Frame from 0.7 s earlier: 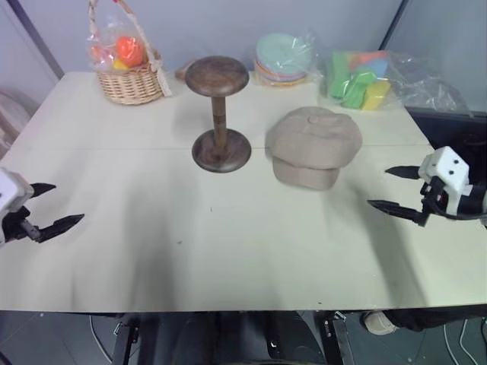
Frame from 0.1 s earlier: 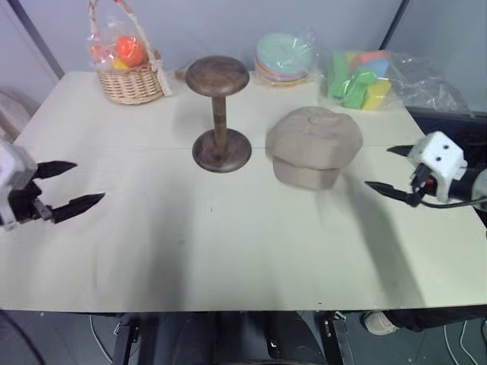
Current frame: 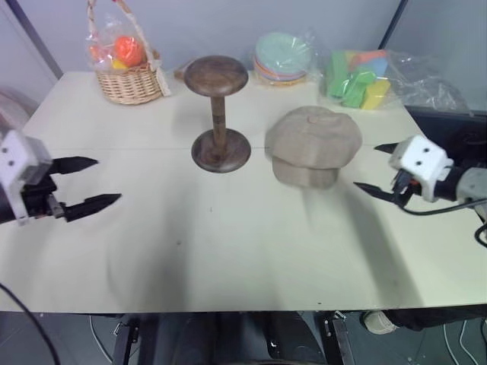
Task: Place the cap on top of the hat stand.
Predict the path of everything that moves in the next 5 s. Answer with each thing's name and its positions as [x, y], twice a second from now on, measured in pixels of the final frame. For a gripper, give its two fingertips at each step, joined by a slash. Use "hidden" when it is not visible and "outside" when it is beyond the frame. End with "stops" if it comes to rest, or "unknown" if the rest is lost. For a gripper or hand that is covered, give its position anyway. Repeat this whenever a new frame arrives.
beige cap: [314, 146] [314, 146] [311, 146] [312, 96] [272, 42] [200, 83] [201, 102] [204, 106] [209, 107] [213, 104] [208, 99]
left gripper: [99, 161]/[122, 195] [157, 165]/[169, 203] [192, 166]/[198, 207] [164, 142]/[180, 178] [95, 102]/[126, 126] [61, 92]/[97, 112] [90, 102]/[124, 126] [148, 129]/[172, 162] [198, 143]/[211, 177] [223, 140]/[227, 161] [212, 137]/[211, 148]
right gripper: [374, 148]/[353, 182] [335, 152]/[322, 177] [309, 156]/[305, 170] [316, 113]/[317, 118] [289, 56]/[291, 61] [219, 89]/[221, 94] [227, 103]/[231, 131] [284, 121]/[277, 160] [326, 127]/[317, 175] [338, 120]/[334, 172] [337, 118]/[332, 170]

